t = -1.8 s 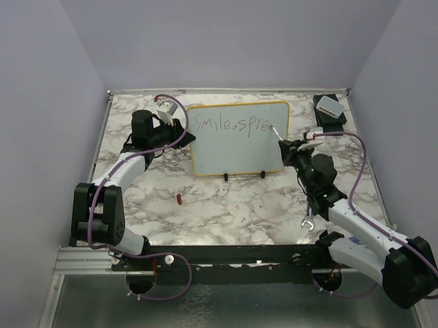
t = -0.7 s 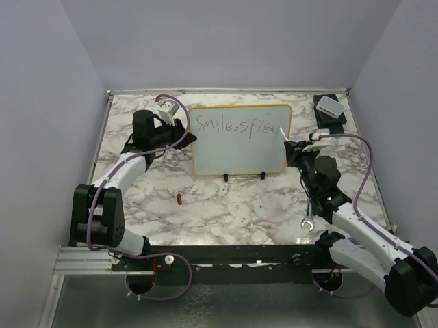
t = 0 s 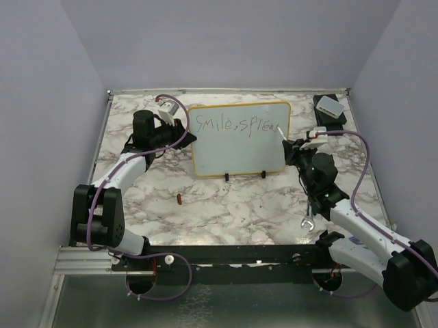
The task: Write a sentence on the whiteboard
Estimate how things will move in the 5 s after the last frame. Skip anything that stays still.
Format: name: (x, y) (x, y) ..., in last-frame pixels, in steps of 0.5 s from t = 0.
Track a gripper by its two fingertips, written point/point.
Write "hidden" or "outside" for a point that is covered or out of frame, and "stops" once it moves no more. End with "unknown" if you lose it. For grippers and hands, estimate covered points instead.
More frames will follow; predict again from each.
white marker pen: (285, 139) (285, 140) (286, 140) (288, 128) (288, 127) (288, 138) (293, 140) (293, 139) (269, 148) (244, 156) (227, 161)
robot's right gripper: (286, 140)/(287, 140) (286, 141)/(287, 141) (288, 141)/(289, 141) (289, 130)/(291, 130) (289, 129)/(291, 129) (290, 139)/(291, 139) (294, 142)/(295, 142) (293, 141)/(295, 141) (276, 147)/(277, 147) (236, 160)/(238, 160) (227, 162)/(228, 161)

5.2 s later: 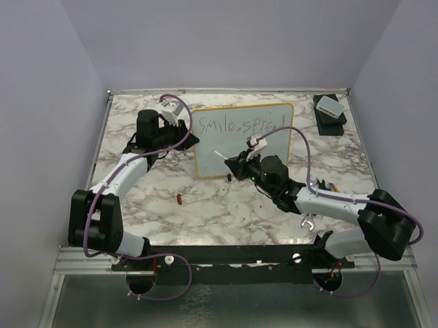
white marker pen: (226, 159) (224, 158) (223, 157) (226, 160) (225, 163) (224, 163) (229, 155) (229, 158) (230, 164) (233, 164) (235, 160)
robot's right gripper: (226, 160)/(228, 159) (226, 156)/(227, 156) (223, 157)/(224, 157) (227, 160)/(229, 160) (225, 165)/(226, 164) (222, 163)/(224, 162) (229, 156)/(231, 155) (229, 158)/(230, 158) (231, 165)/(232, 165) (235, 163)/(237, 162) (235, 160)/(237, 159)

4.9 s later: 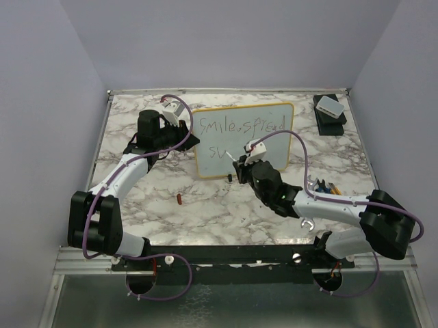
robot's right gripper: (236, 161)/(237, 160) (235, 158)/(236, 157) (236, 164)/(237, 163) (238, 165)/(239, 164) (242, 162)/(243, 161) (239, 158)/(240, 158) (239, 161)/(240, 161) (240, 167)/(242, 166) (239, 160)/(241, 159) (243, 156)/(244, 156) (244, 162)/(246, 162)

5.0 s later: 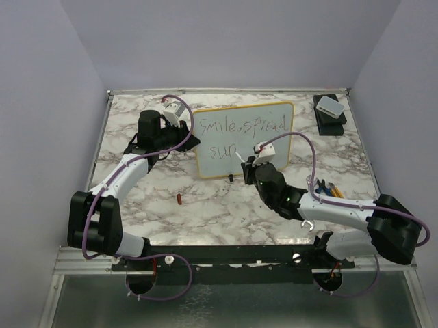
white marker pen: (243, 161) (244, 166) (250, 161) (252, 157) (248, 156) (249, 159) (253, 160) (255, 157) (256, 154) (257, 150) (257, 162)
robot's right gripper: (244, 162)/(246, 162) (244, 166)/(246, 166) (252, 161)/(253, 161) (254, 157)/(255, 156) (248, 157)/(249, 157) (252, 160)/(253, 159) (253, 164)/(254, 164) (252, 162)/(253, 162) (258, 151)/(259, 151) (258, 150)/(259, 150) (258, 165)/(260, 164)

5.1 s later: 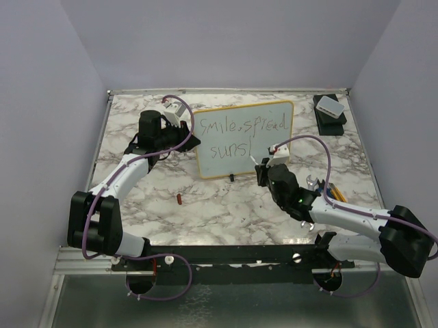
white marker pen: (257, 164) (258, 156) (261, 156) (262, 160) (263, 161) (265, 160) (268, 158) (269, 161) (270, 154) (270, 149) (272, 146)
robot's right gripper: (258, 165)/(260, 165) (259, 157)/(260, 157) (263, 156)/(264, 156) (263, 162)/(264, 162) (266, 159)/(267, 159) (270, 155)/(272, 155) (269, 155)/(271, 155) (269, 165)/(271, 165) (270, 154)/(272, 154) (269, 151)/(270, 151) (274, 150)/(276, 150)

